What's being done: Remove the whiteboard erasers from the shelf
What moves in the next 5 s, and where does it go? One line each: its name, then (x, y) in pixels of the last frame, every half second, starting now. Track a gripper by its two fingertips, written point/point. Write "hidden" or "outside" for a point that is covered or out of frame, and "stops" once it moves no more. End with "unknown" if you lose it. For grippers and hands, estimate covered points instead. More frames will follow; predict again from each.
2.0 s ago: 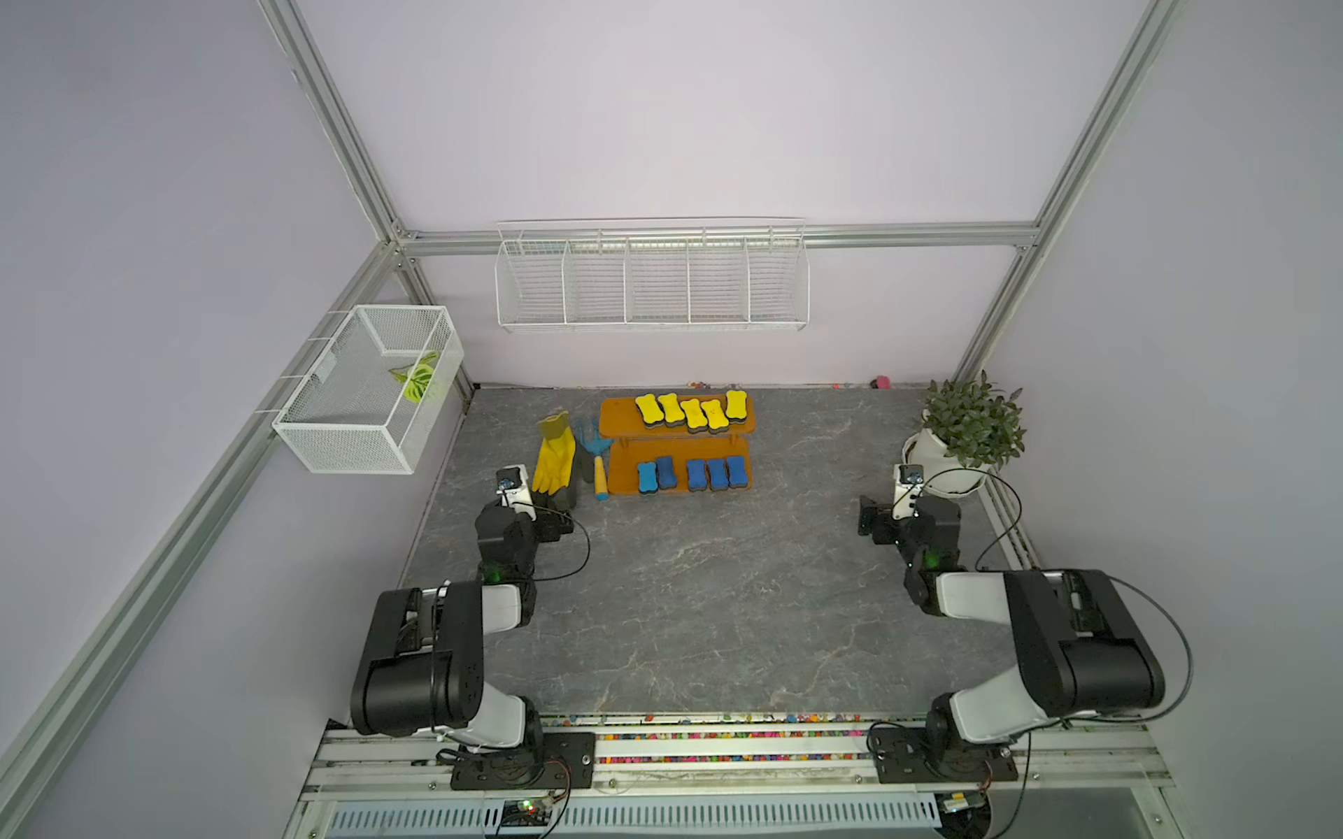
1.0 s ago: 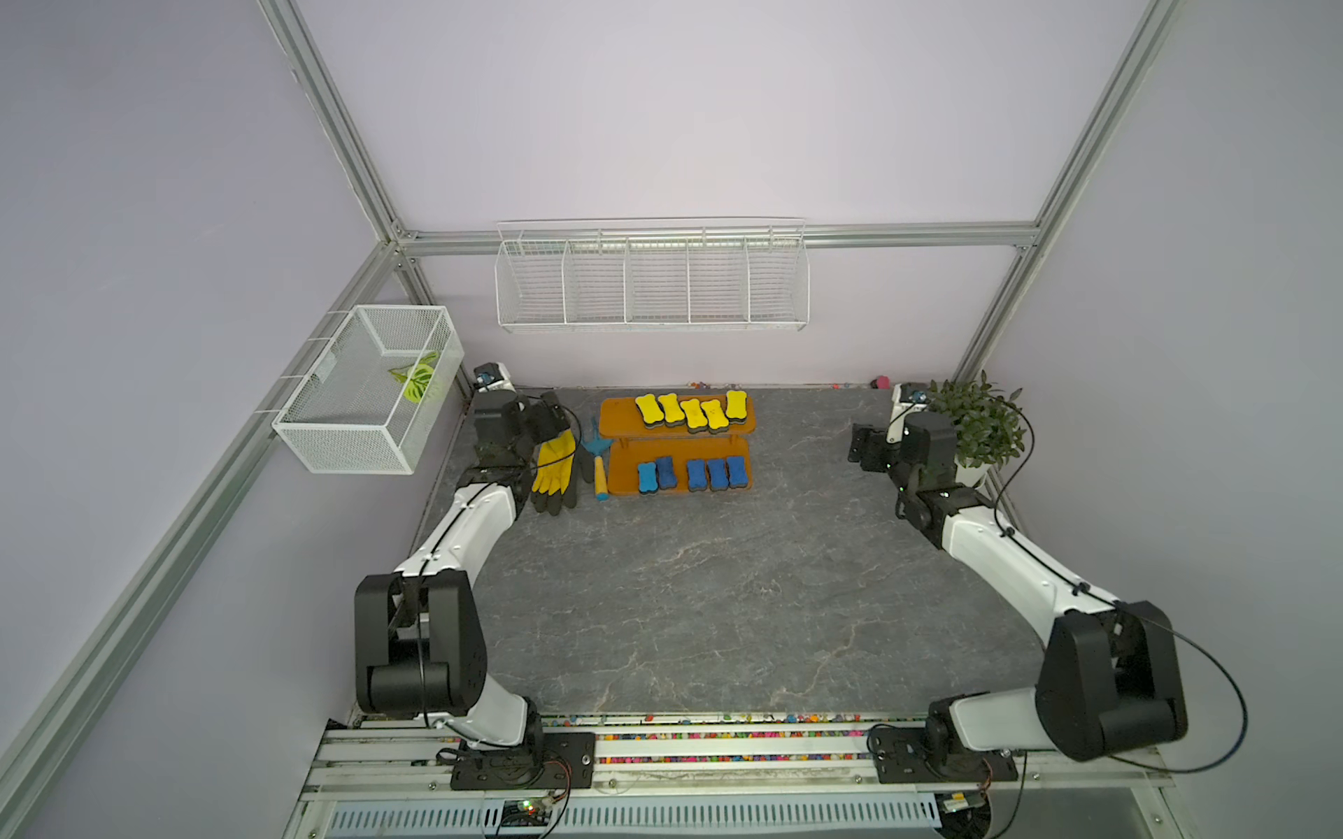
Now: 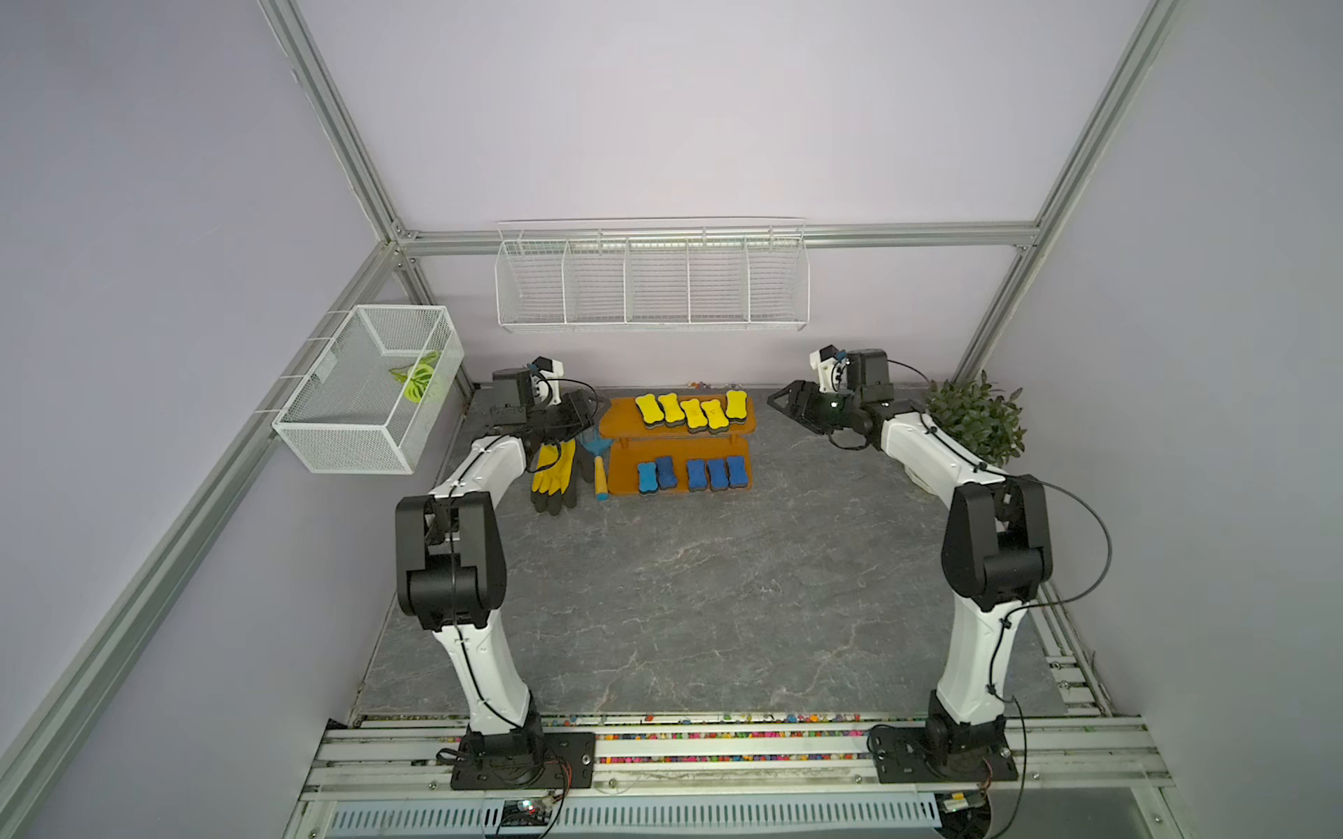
orange wooden shelf: (676, 445) (676, 445) (676, 445) (678, 445) (680, 445) (699, 457) (712, 478) (718, 496) (721, 501) (727, 503) (733, 506)
yellow eraser: (737, 405) (737, 405) (737, 405) (739, 405) (741, 407) (762, 419) (778, 441) (787, 458) (791, 463) (796, 466) (802, 468)
yellow eraser: (716, 415) (716, 415) (716, 415) (716, 415) (720, 415) (739, 430) (755, 451) (764, 468) (768, 475) (773, 478) (779, 481)
yellow eraser: (695, 415) (695, 415) (695, 415) (695, 415) (697, 415) (718, 428) (731, 451) (739, 468) (742, 474) (748, 476) (754, 479)
yellow eraser: (671, 409) (671, 409) (671, 409) (671, 409) (676, 409) (695, 422) (708, 445) (714, 460) (717, 465) (723, 468) (729, 470)
yellow eraser: (648, 409) (648, 409) (649, 409) (651, 409) (653, 409) (671, 422) (685, 445) (691, 460) (694, 467) (699, 470) (704, 472)
light blue eraser: (646, 478) (646, 478) (647, 478) (648, 478) (651, 478) (667, 491) (679, 514) (685, 531) (688, 538) (692, 541) (698, 544)
dark blue eraser: (665, 472) (665, 472) (666, 472) (667, 472) (669, 472) (686, 485) (698, 508) (704, 525) (707, 532) (712, 535) (718, 537)
dark blue eraser: (697, 476) (697, 476) (697, 476) (697, 476) (699, 476) (718, 489) (731, 512) (739, 529) (742, 536) (747, 539) (752, 542)
dark blue eraser: (718, 474) (718, 474) (718, 474) (718, 474) (720, 474) (739, 489) (752, 512) (760, 529) (765, 534) (770, 537) (775, 540)
dark blue eraser: (737, 472) (737, 472) (737, 472) (737, 472) (739, 472) (760, 487) (773, 510) (781, 527) (786, 532) (791, 535) (796, 537)
left gripper: (600, 403)/(598, 419) (605, 410)/(603, 426) (606, 412)/(605, 425) (606, 415)/(606, 424) (611, 415)/(611, 424) (630, 428)/(630, 436) (641, 449)/(641, 457) (645, 465)/(645, 473) (648, 471)/(648, 479) (653, 473)/(652, 484) (658, 475)/(656, 488)
right gripper: (768, 396)/(774, 409) (757, 404)/(762, 417) (751, 408)/(754, 419) (749, 409)/(751, 417) (751, 411)/(753, 419) (772, 424)/(774, 432) (791, 447)/(793, 455) (803, 464)/(805, 473) (806, 469)/(808, 478) (813, 474)/(816, 484) (822, 479)/(827, 491)

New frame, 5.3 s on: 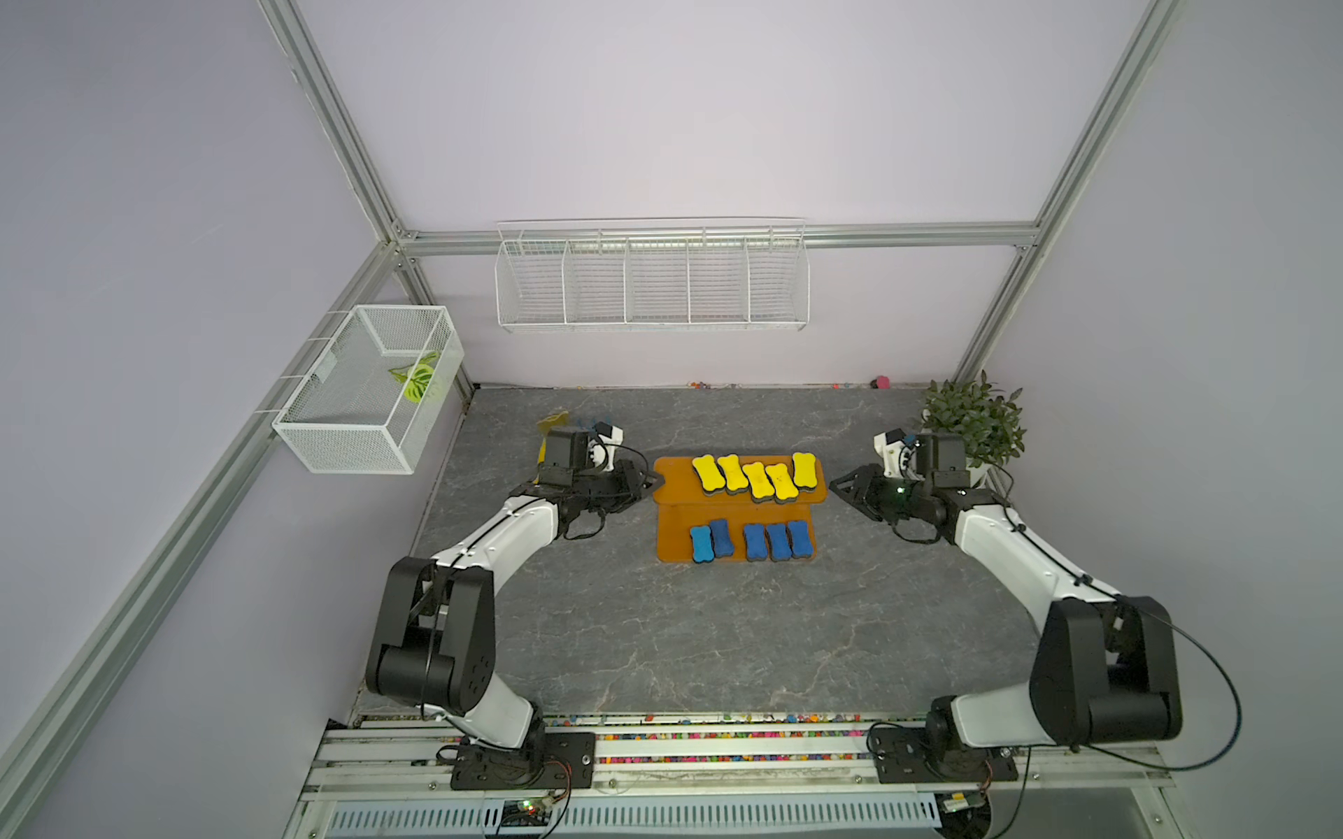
yellow eraser: (806, 470) (806, 470) (806, 470) (806, 470) (806, 470) (810, 467) (818, 495) (827, 543) (820, 638) (826, 666) (829, 679)
left gripper: (661, 476)/(659, 491) (648, 466)/(647, 483) (636, 457)/(635, 476) (625, 449)/(625, 470) (625, 449)/(625, 470) (628, 453)/(628, 474) stops
right gripper: (827, 482)/(833, 495) (817, 473)/(822, 491) (807, 463)/(811, 488) (799, 455)/(802, 485) (798, 465)/(809, 476) (800, 469)/(818, 467) (807, 497)/(826, 495) (816, 545)/(835, 543) (810, 640)/(829, 638) (816, 668)/(836, 666) (813, 678)/(842, 676)

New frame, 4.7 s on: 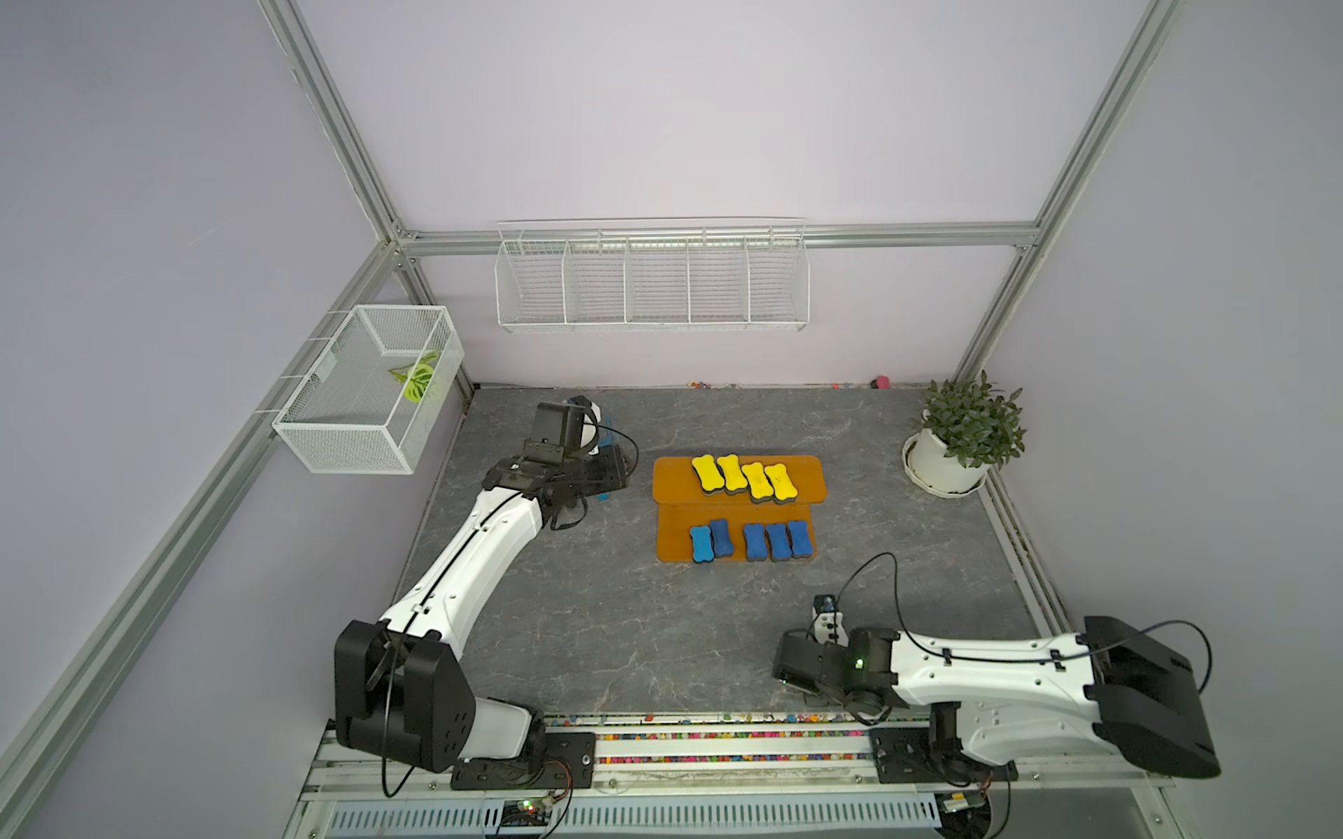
left gripper: (627, 461)/(625, 482) (627, 461)/(625, 482) (640, 445)/(640, 466) stops
right gripper: (818, 680)/(839, 677) (810, 677)/(844, 675) (797, 545)/(804, 573) (782, 485)/(789, 511) (776, 464)/(785, 488) (779, 466)/(789, 488) (784, 467)/(792, 487) (785, 468)/(793, 487) (787, 468)/(794, 487) (793, 470)/(797, 487) (800, 472)/(804, 489)

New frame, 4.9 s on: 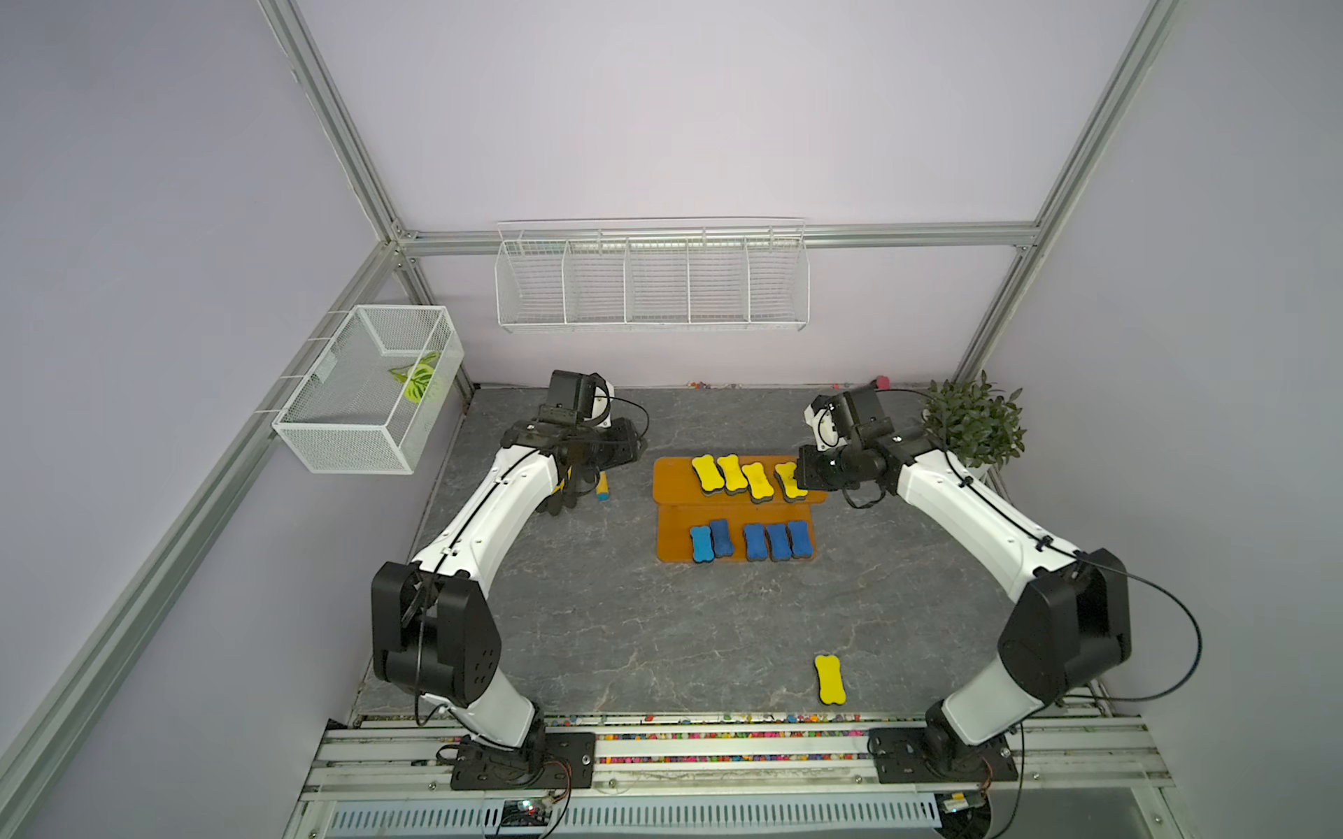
yellow eraser: (793, 480) (802, 490) (804, 514) (796, 589) (790, 653) (790, 670) (793, 677) stops
left gripper: (640, 434)/(638, 455) (639, 435)/(637, 456) (638, 438)/(636, 459) (640, 442)/(638, 463) (642, 445)/(640, 466) (642, 445)/(640, 466) (642, 445)/(640, 466) (642, 445)/(640, 466) (651, 448)/(649, 469) (670, 456)/(668, 477) (673, 449)/(669, 470)
right gripper: (797, 470)/(802, 487) (808, 479)/(812, 496) (812, 505)/(816, 521) (802, 580)/(806, 598) (794, 643)/(798, 661) (792, 659)/(796, 678) (794, 666)/(798, 685) (796, 668)/(802, 690) (794, 618)/(799, 644) (792, 513)/(794, 539) (764, 445)/(768, 464)

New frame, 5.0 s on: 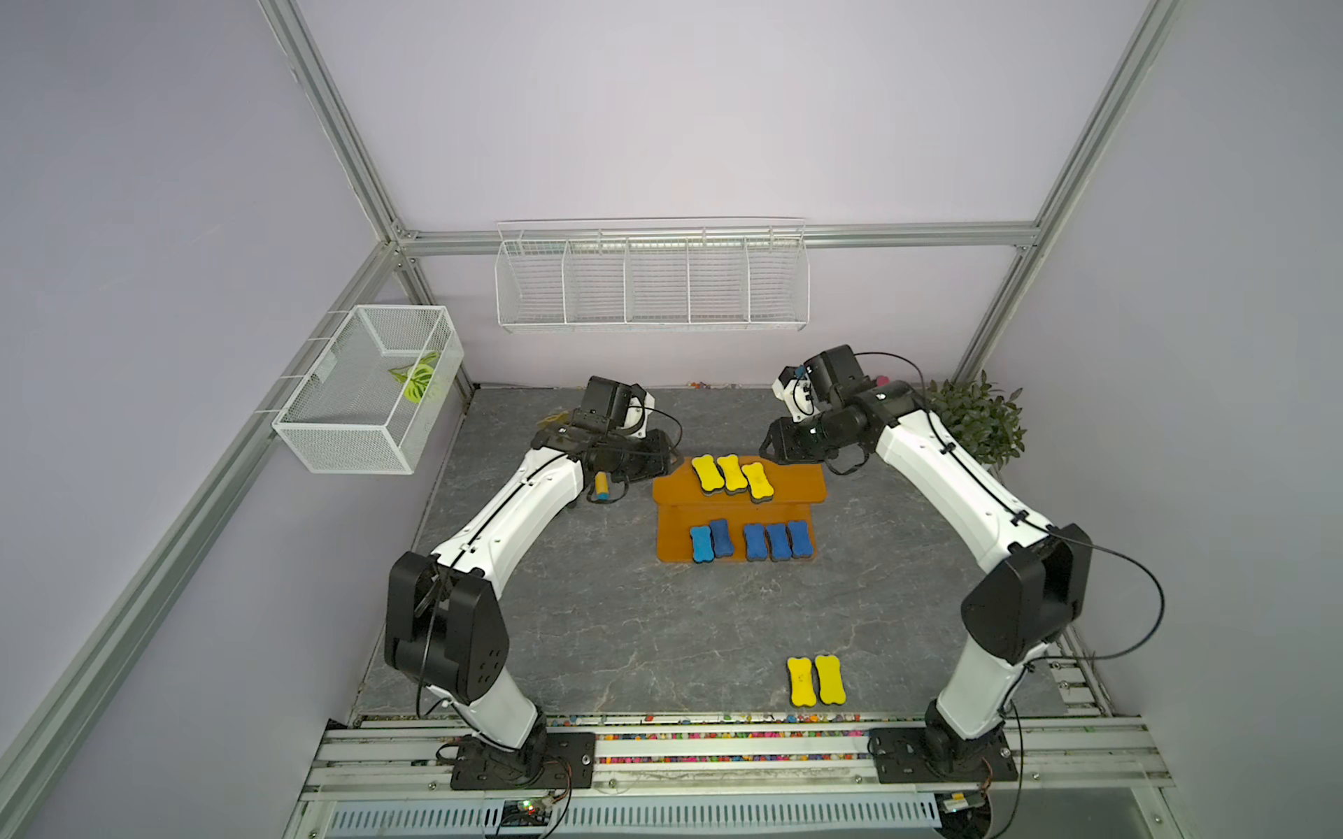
yellow eraser: (758, 480) (758, 480) (758, 480) (758, 480) (758, 480) (764, 501) (768, 562) (765, 647) (761, 668) (764, 682) (766, 684)
right gripper: (762, 440)/(766, 459) (754, 454)/(760, 471) (753, 462)/(761, 479) (757, 469)/(763, 480) (759, 470)/(765, 480) (769, 490)/(775, 502) (776, 552)/(781, 566) (769, 634)/(774, 649) (763, 653)/(769, 670) (766, 667)/(770, 684) (766, 665)/(772, 686)

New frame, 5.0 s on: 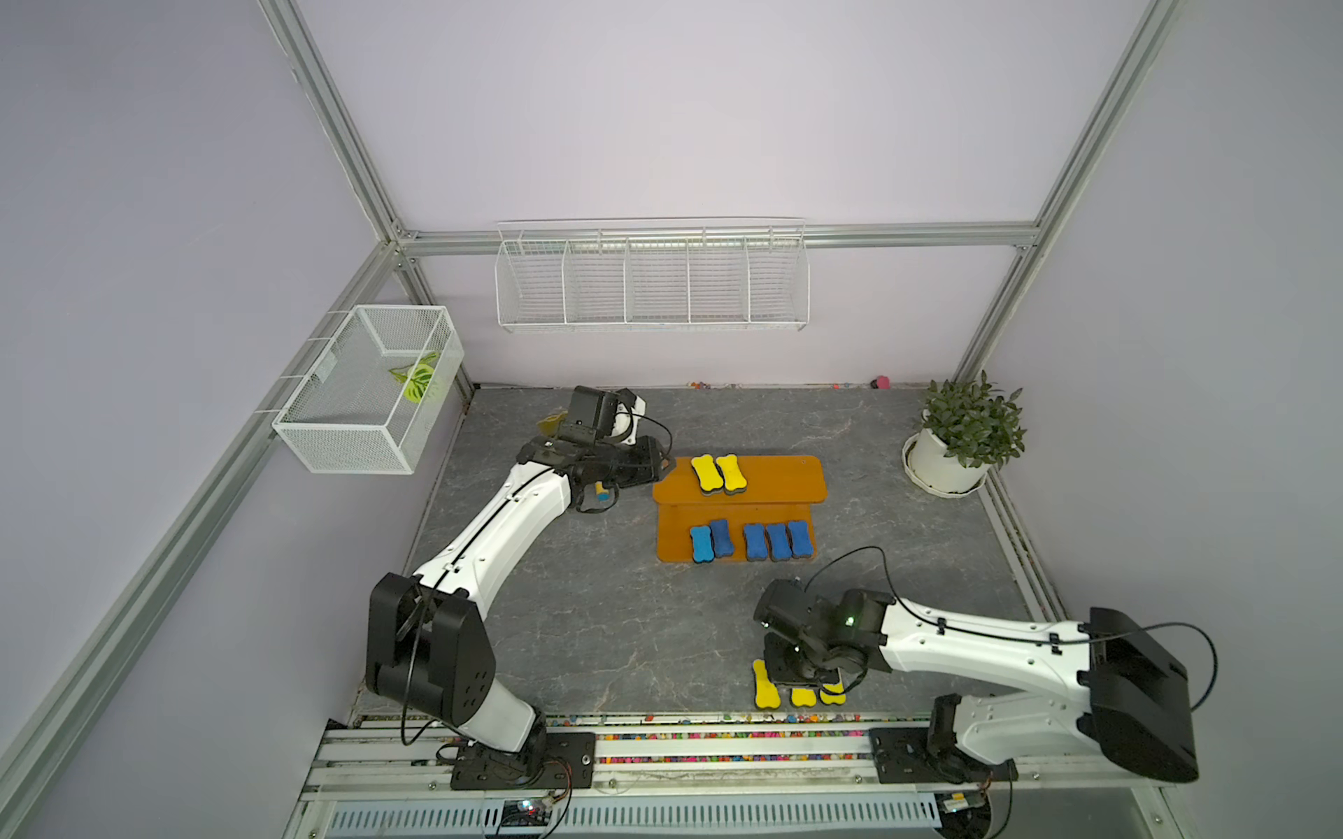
yellow eraser: (732, 472) (732, 472) (732, 472) (732, 472) (732, 472) (732, 472) (731, 472) (740, 475) (753, 485) (751, 535) (732, 636)
left gripper: (661, 455)/(659, 476) (668, 458)/(666, 479) (682, 452)/(678, 473) (689, 449)/(685, 470) (690, 446)/(686, 467) (686, 444)/(681, 465) (680, 443)/(676, 464) (665, 444)/(661, 465) (656, 446)/(652, 467) (651, 453)/(648, 474) (651, 459)/(648, 480)
right gripper: (766, 665)/(772, 686) (758, 579)/(764, 600) (752, 497)/(760, 515) (737, 461)/(746, 476) (732, 456)/(741, 470) (733, 461)/(739, 472) (736, 462)/(740, 472) (745, 465)/(751, 475) (758, 474)/(764, 485) (758, 522)/(762, 537) (737, 623)/(743, 638)

